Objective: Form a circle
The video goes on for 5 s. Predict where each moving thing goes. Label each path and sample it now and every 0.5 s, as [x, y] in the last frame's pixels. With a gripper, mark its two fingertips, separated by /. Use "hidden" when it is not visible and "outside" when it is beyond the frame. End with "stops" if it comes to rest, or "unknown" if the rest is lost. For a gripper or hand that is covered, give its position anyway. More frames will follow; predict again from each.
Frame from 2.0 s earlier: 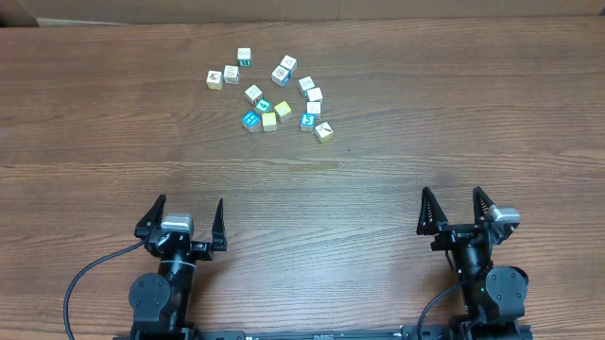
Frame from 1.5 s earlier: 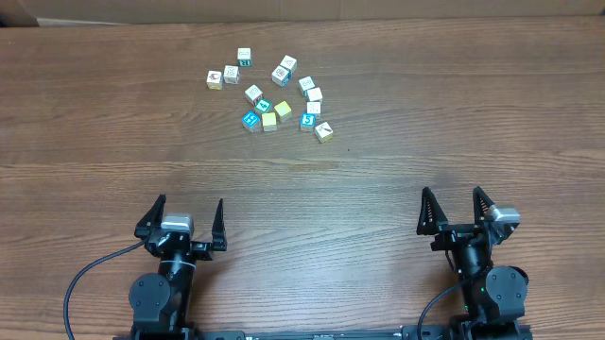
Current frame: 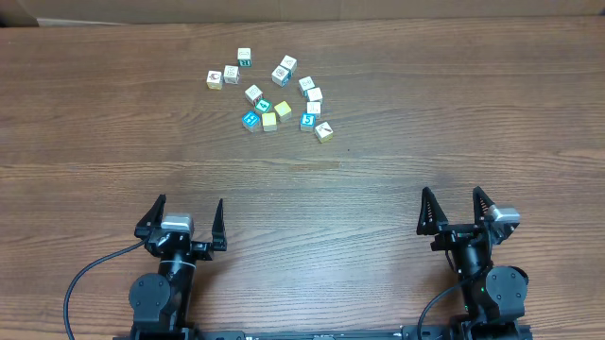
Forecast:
robot's right gripper: [429, 189]/[478, 191] [429, 189]/[478, 191] [420, 191]/[468, 190] [443, 179]/[501, 175] [446, 77]/[512, 75] outside outside [301, 9]/outside outside [309, 29]/[331, 20] [308, 70]/[330, 61]

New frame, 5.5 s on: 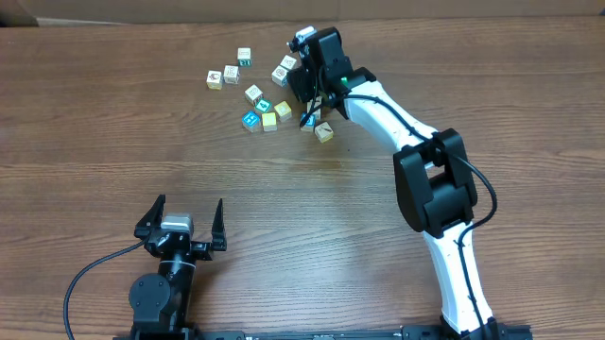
robot's right gripper: [304, 84]/[324, 74] [308, 90]/[322, 83] [311, 89]/[319, 85] [312, 88]/[319, 85] [311, 75]/[318, 71] [332, 45]/[342, 43] [311, 115]/[319, 114] [299, 150]/[307, 150] [293, 153]/[305, 152] stops

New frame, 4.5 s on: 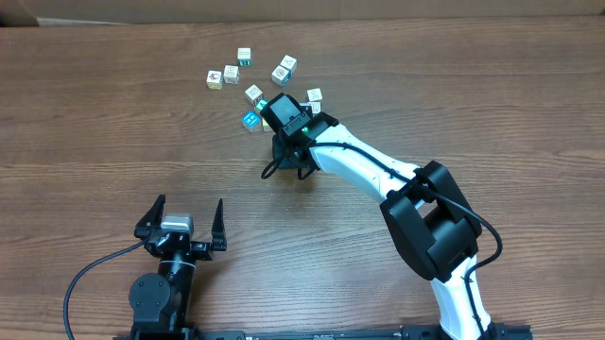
robot's right gripper: [293, 156]/[308, 155] [294, 154]/[305, 154] [294, 152]/[306, 152] [294, 152]/[308, 153] [290, 152]/[311, 153] [288, 151]/[312, 151] [275, 109]/[302, 105] [313, 71]/[343, 68] [308, 93]/[336, 88] [313, 99]/[337, 94] [317, 98]/[332, 95]

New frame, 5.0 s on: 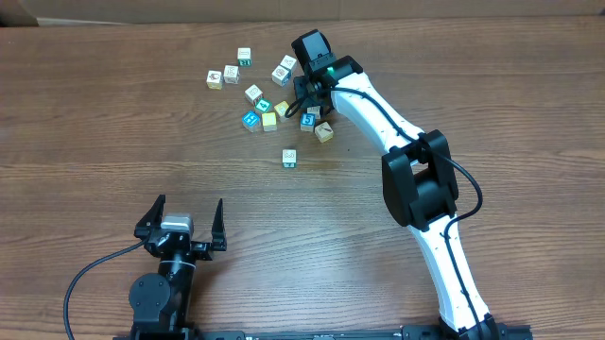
white wooden picture block: hidden hidden hidden hidden [333, 132] [324, 156] [316, 179] hidden hidden hidden hidden
robot's right gripper: [317, 98]/[332, 95] [321, 96]/[332, 94] [327, 65]/[337, 63] [335, 88]/[346, 86] [332, 135]/[343, 134] [319, 168]/[329, 167] [318, 173]/[328, 172] [312, 172]/[324, 171] [312, 178]/[330, 176] [309, 179]/[321, 178] [306, 176]/[318, 175]

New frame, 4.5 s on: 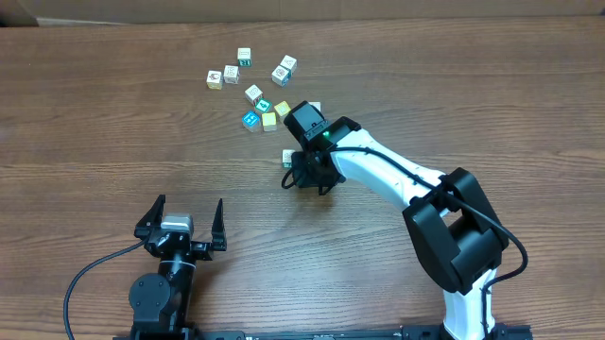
robot's right gripper: [309, 179]/[321, 178] [306, 176]/[318, 175] [305, 175]/[317, 174] [304, 174]/[316, 173] [304, 172]/[318, 172] [306, 172]/[316, 171] [304, 170]/[316, 170] [303, 172]/[319, 171] [313, 137]/[333, 138] [375, 121]/[412, 128] [449, 121]/[492, 136]

